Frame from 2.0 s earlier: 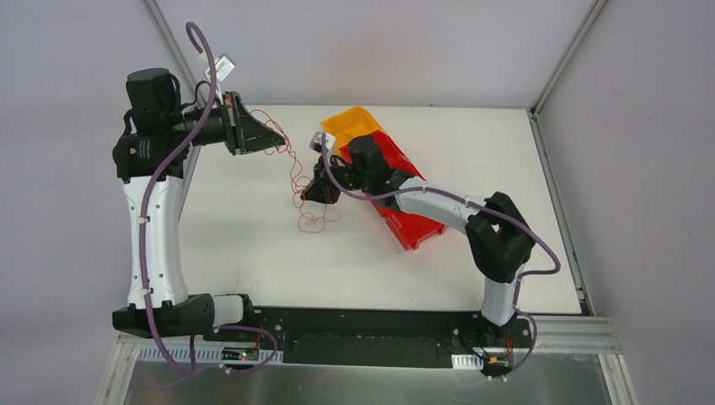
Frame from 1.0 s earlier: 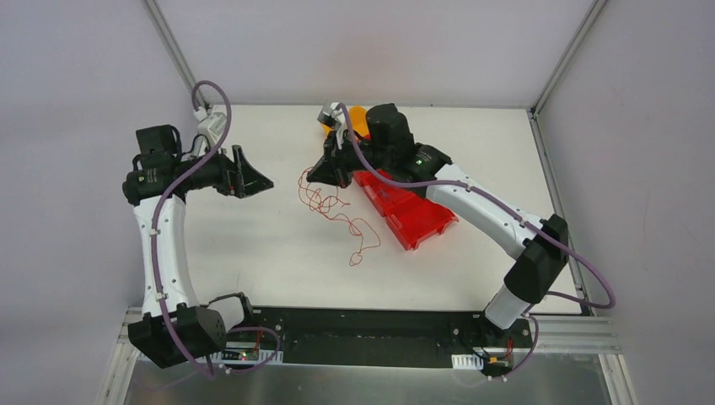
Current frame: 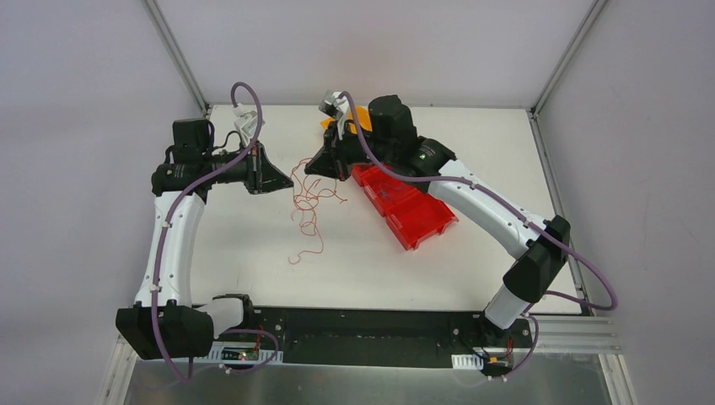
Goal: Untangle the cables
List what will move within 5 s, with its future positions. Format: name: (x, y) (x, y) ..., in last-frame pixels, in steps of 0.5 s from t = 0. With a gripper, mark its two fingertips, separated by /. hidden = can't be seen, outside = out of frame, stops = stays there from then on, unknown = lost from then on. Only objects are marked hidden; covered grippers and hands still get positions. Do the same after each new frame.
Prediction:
orange cable: (314, 192) (316, 190) (297, 181) (292, 152) (294, 146) (300, 136) (308, 100) (325, 64) (356, 61) (413, 132) (399, 182)
thin red cable: (307, 222) (313, 215) (297, 206) (302, 205) (307, 210) (305, 200) (297, 179) (268, 188) (255, 226) (261, 223) (277, 219)
robot's left gripper: (293, 178)/(294, 180) (296, 177)/(298, 179) (287, 158)/(288, 159) (278, 110)/(279, 111) (282, 99)/(282, 100) (252, 155)/(268, 150) (296, 186)/(298, 187) (257, 205)/(257, 205) (228, 229)/(229, 229) (253, 217)/(254, 217) (263, 210)/(264, 211)
robot's right gripper: (305, 169)/(305, 169) (303, 169)/(303, 169) (307, 192)/(319, 174) (293, 175)/(305, 152) (278, 165)/(279, 163) (274, 130)/(274, 130) (268, 97)/(268, 97) (282, 65)/(282, 65) (317, 44)/(317, 44) (407, 160)/(407, 160) (421, 201)/(421, 201)

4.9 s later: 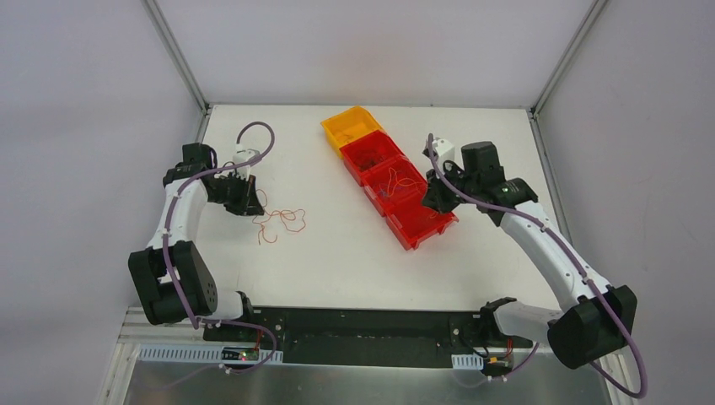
thin red cable: (277, 219) (277, 219) (277, 219) (288, 209) (342, 234) (332, 239) (328, 241) (333, 241) (347, 236) (389, 198) (423, 221)
robot's left gripper: (263, 211)/(264, 211) (264, 211)/(265, 211) (262, 213)/(262, 213) (291, 191)/(291, 191) (293, 210)/(303, 214) (259, 204)/(276, 199) (248, 205)/(267, 199) (245, 210)/(265, 205) (249, 207)/(269, 203) (265, 193)/(288, 195) (263, 190)/(287, 192)
robot's right gripper: (422, 202)/(422, 202) (420, 198)/(420, 198) (422, 217)/(434, 202) (387, 207)/(400, 189) (364, 212)/(377, 194) (345, 231)/(356, 210) (308, 240)/(334, 223) (328, 232)/(343, 225) (339, 220)/(339, 220) (395, 181)/(395, 181) (420, 210)/(420, 210)

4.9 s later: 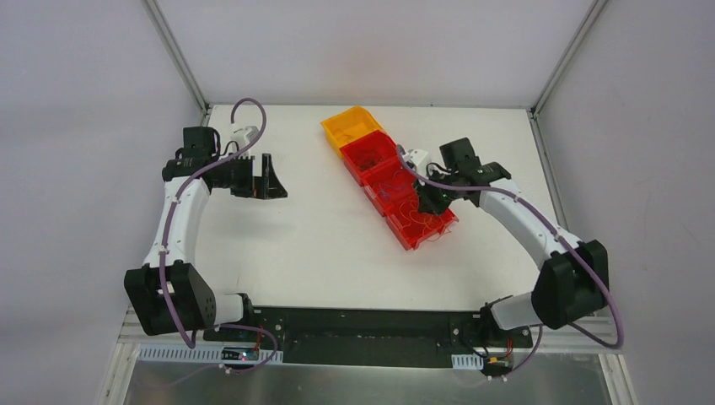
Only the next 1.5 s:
thin red cable: (423, 223) (418, 209) stops
robot's left gripper: (263, 190)/(287, 192) (261, 190)/(285, 192) (260, 189)/(285, 192) (242, 176)/(271, 177)
robot's right gripper: (420, 210)/(420, 210) (411, 194)/(411, 194) (410, 224)/(415, 212) (415, 180)/(439, 164)

